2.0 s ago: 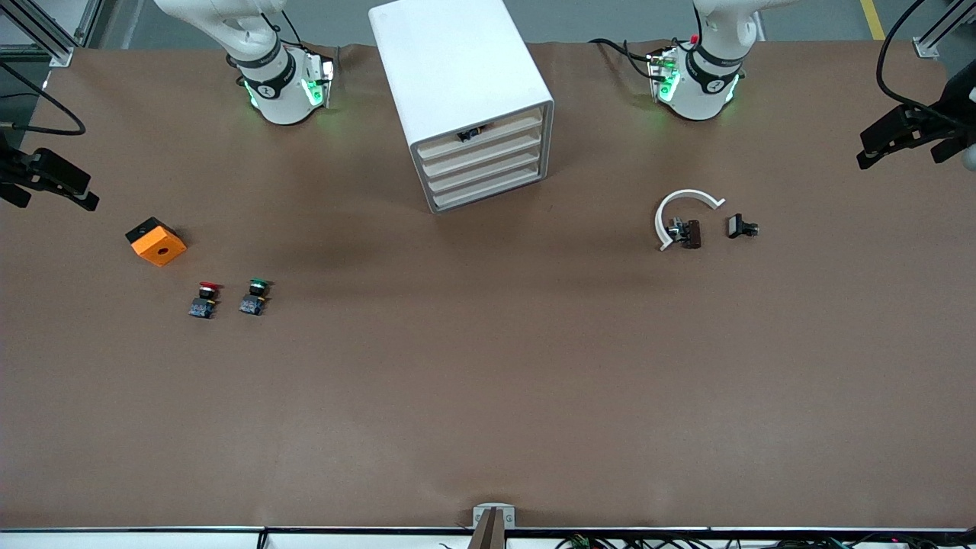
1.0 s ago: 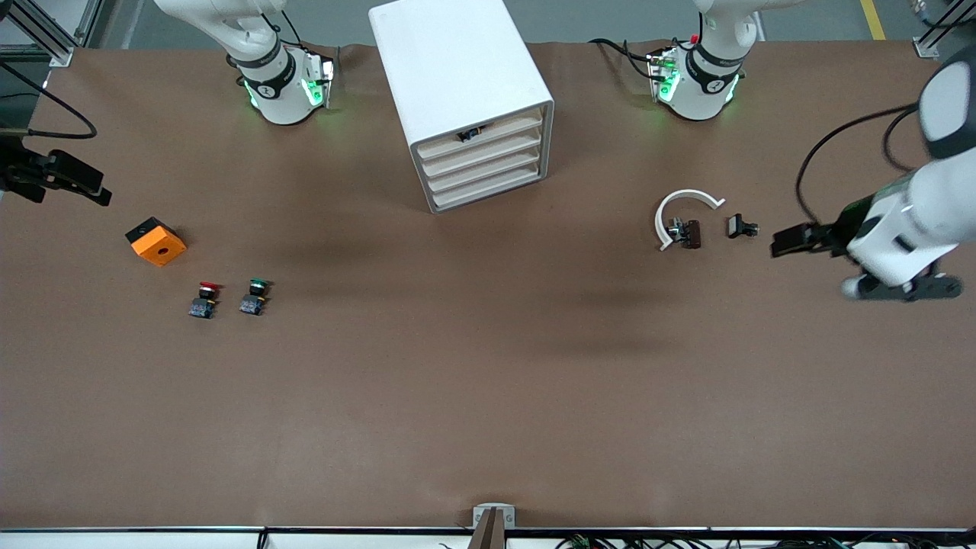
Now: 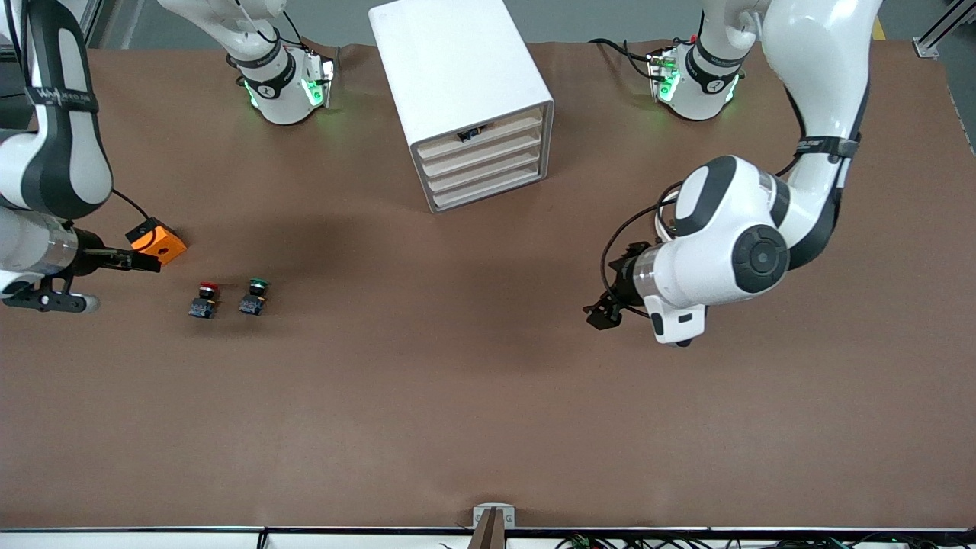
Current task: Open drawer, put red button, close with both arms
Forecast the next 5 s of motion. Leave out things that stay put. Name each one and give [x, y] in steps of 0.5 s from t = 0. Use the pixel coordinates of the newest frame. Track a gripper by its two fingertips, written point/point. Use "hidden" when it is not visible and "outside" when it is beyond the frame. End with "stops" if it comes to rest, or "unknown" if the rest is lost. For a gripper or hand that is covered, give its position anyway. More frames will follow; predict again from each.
red push button: [204, 300] [204, 300] [204, 300] [203, 300] [203, 300] [200, 300] [200, 300] [188, 296] [173, 277] [189, 248] [248, 208]
white cabinet drawer: [471, 122] [471, 122] [471, 122] [471, 122] [471, 122] [471, 122] [471, 122] [471, 122] [471, 122] [474, 131] [482, 148]
robot's left gripper: [586, 310]/[608, 268] [545, 284]/[548, 238] [561, 244]/[559, 202] [519, 220]/[521, 182] [506, 216]/[509, 182] [485, 194]/[487, 163] [472, 170]/[473, 149] [467, 164]/[467, 152] [469, 163]/[468, 157] [473, 169]/[473, 165] [484, 190]/[483, 186]
robot's right gripper: [111, 263]/[157, 268] [144, 280]/[186, 284] [165, 296]/[205, 299] [170, 302]/[210, 303] [173, 304]/[212, 305] [182, 305]/[209, 306] [189, 306]/[206, 307] [178, 302]/[196, 303] [163, 281]/[182, 283] [178, 253]/[199, 257] [230, 211]/[251, 220]

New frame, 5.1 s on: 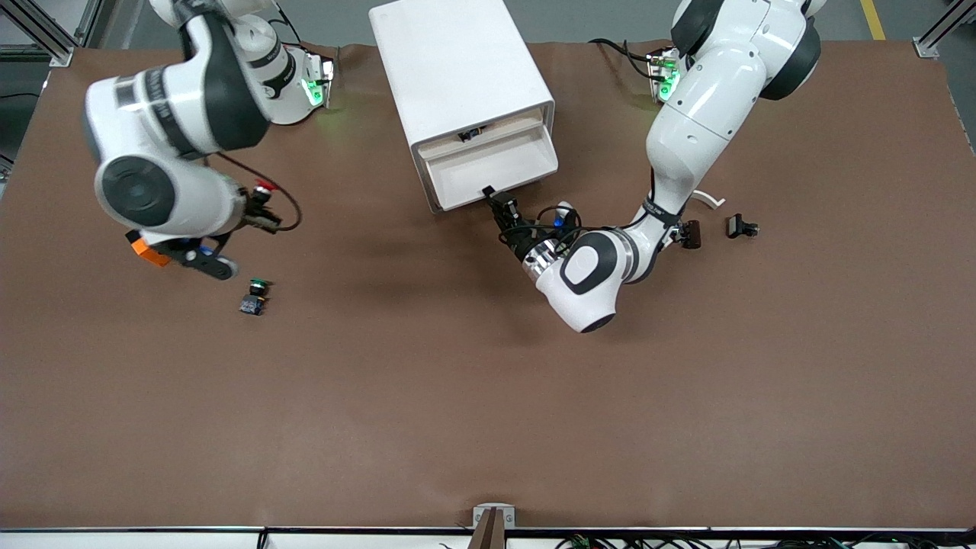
red push button: [259, 201] [372, 168] [441, 175] [472, 182] [500, 186] [502, 189] stops
white cabinet drawer: [483, 151] [490, 166] stops
robot's left gripper: [485, 192]/[484, 188] [492, 209]/[491, 205] [493, 218]/[491, 206] [513, 263]/[512, 232] [596, 284]/[598, 244] [627, 278]/[631, 231] [622, 273]/[634, 223] [632, 271]/[649, 219] [619, 275]/[644, 228] [605, 280]/[648, 256] [543, 266]/[589, 260]
robot's right gripper: [245, 205]/[266, 215] [349, 164]/[367, 179] [427, 168]/[441, 185] [454, 181]/[464, 199] [488, 181]/[497, 198] [492, 185]/[500, 201] [492, 176]/[508, 206] [485, 165]/[506, 205] [411, 135]/[445, 175] [306, 122]/[354, 154] [228, 140]/[281, 161]

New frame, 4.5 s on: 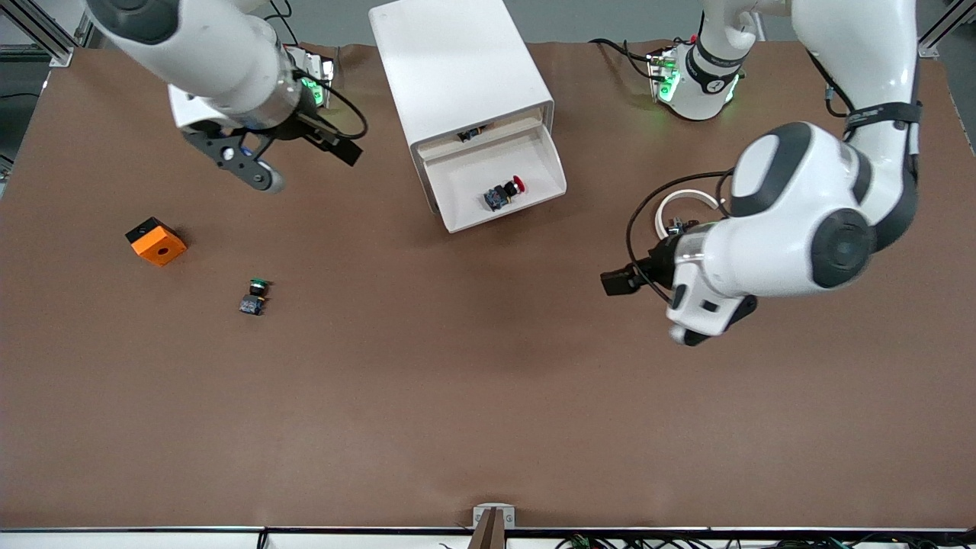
white cabinet drawer: [491, 172] [491, 172] [491, 172] [491, 172] [491, 172] [491, 172] [489, 166] [478, 140] [472, 125] stops
robot's left gripper: [605, 280]/[648, 257] [541, 266]/[588, 260] [526, 277]/[570, 266] [521, 262]/[564, 254] [520, 263]/[563, 257] [505, 254]/[546, 245] [491, 218]/[531, 210] [482, 193]/[522, 187] [474, 180]/[513, 174] [468, 171]/[507, 164] [467, 185]/[506, 176]
robot's right gripper: [303, 123]/[351, 154] [225, 140]/[279, 161] [180, 169]/[234, 178] [141, 189]/[194, 191] [111, 199]/[163, 198] [91, 171]/[145, 169] [38, 141]/[100, 140] [40, 171]/[102, 170] [33, 185]/[97, 184] stops

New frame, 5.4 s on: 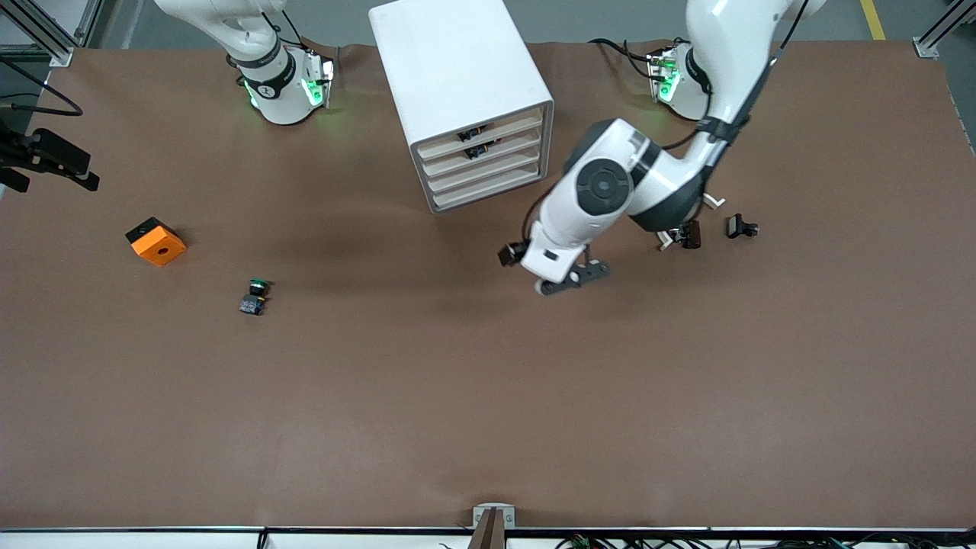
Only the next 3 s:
robot's left gripper: [512, 263]/[553, 249] [644, 317]/[690, 299] [784, 306]/[842, 292] [881, 194]/[952, 185] [861, 140]/[923, 133] [822, 154]/[884, 149] [820, 155]/[884, 151]

